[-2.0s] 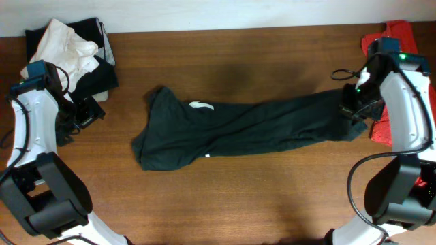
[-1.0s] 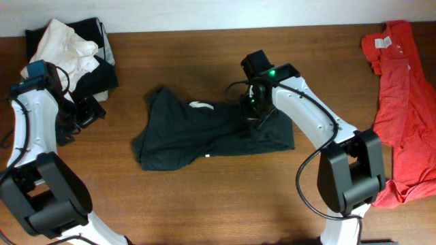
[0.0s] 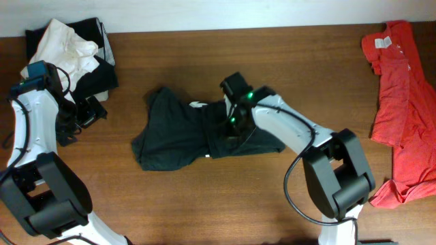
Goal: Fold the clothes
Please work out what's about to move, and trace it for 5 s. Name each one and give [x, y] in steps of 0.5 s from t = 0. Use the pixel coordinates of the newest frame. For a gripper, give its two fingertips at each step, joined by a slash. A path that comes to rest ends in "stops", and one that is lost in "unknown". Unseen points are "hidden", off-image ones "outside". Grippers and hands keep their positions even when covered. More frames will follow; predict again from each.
dark green Nike T-shirt: [204, 131] [204, 131] [204, 131] [204, 131] [204, 131] [191, 128] [178, 126] [184, 128] [194, 128] [194, 125] [198, 128]
robot's left gripper: [77, 138]/[104, 117] [78, 138]/[104, 117] [113, 125]/[136, 111] [132, 125]/[150, 115] [148, 127]/[166, 121] [160, 130]/[160, 130] [124, 104]/[124, 104] [181, 106]/[181, 106] [207, 118]/[216, 118] [157, 117]/[186, 117] [201, 141]/[201, 141]
robot's right gripper: [223, 137]/[227, 137] [228, 97]/[250, 100] [338, 62]/[364, 83] stops

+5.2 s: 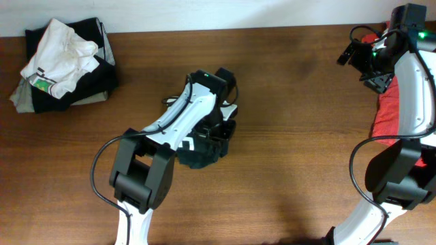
dark green Nike T-shirt: [201, 131] [200, 125] [201, 127] [203, 128] [204, 129] [204, 128] [209, 129] [215, 130] [219, 131] stops
robot's left gripper: [219, 146]/[219, 146] [194, 100]/[217, 101] [214, 136]/[227, 136] [239, 140]/[247, 141] [193, 99]/[216, 97] [215, 102]/[230, 100] [234, 101]/[239, 101] [251, 114]/[267, 118] [235, 95]/[260, 99] [236, 90]/[261, 92] [250, 95]/[253, 95]

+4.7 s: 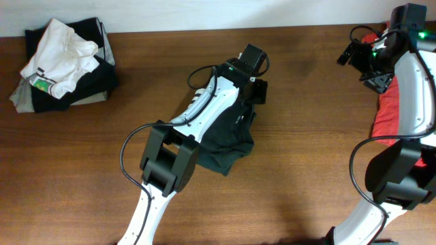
dark green Nike T-shirt: [219, 130] [219, 130] [221, 131] [221, 131] [221, 132] [221, 133] [221, 133] [221, 133] [228, 137] stops
robot's left gripper: [241, 93]/[261, 95] [258, 102]/[258, 102] [254, 115]/[275, 120] [236, 139]/[236, 139] [248, 172]/[248, 172] [245, 108]/[245, 108] [252, 144]/[252, 144] [243, 131]/[243, 131] [211, 94]/[239, 101] [190, 101]/[210, 101] [220, 119]/[221, 119]

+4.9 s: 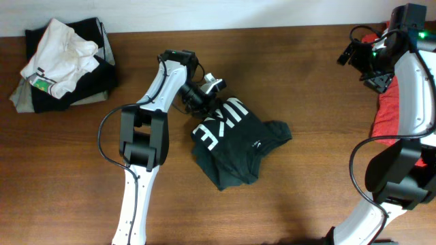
dark green Nike T-shirt: [236, 143] [185, 102] [149, 77] [117, 56] [85, 35] [78, 30] [65, 47] [58, 55] stops
robot's left gripper: [216, 119]/[226, 119] [171, 85]/[173, 86] [123, 40]/[125, 40] [85, 16]/[87, 16] [57, 19]/[59, 19] [57, 2]/[60, 2] [23, 49]/[41, 40] [23, 26]/[24, 26] [70, 64]/[70, 64] [32, 39]/[32, 39] [15, 29]/[32, 23]

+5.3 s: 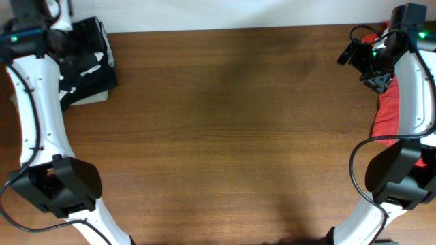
robot's left gripper: [60, 42]/[97, 34] [113, 65]/[145, 60] [113, 65]/[145, 60] [113, 65]/[145, 59] [114, 65]/[146, 60] [114, 65]/[146, 59] [114, 65]/[146, 59] [114, 65]/[146, 59] [125, 74]/[161, 73] [117, 152]/[156, 157] [111, 154]/[146, 153]
robot's right gripper: [338, 62]/[364, 83] [337, 72]/[363, 95] [344, 85]/[374, 107] [321, 86]/[359, 92] [301, 140]/[333, 133] [302, 149]/[333, 147] stops

